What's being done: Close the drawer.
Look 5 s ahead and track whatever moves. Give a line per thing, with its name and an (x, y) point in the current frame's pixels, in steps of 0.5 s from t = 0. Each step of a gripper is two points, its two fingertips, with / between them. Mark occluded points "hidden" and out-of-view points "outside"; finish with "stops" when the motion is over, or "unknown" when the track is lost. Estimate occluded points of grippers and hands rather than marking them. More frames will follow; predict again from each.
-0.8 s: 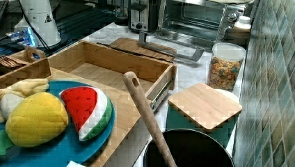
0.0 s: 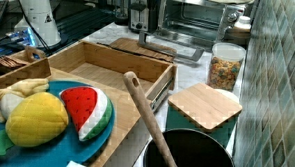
wooden drawer with black handle: (113, 78) (113, 78) (113, 78) (113, 78) (113, 78) (113, 78) (109, 82) (100, 90) (87, 102) (77, 112) (77, 112)
black robot gripper: outside outside (148, 36)/(151, 36) (146, 43)/(148, 43) (143, 50)/(146, 50) (141, 56)/(144, 57) (138, 60)/(142, 60) (130, 67)/(133, 68) (118, 78)/(122, 79) (108, 87)/(112, 88) (108, 87)/(112, 88)

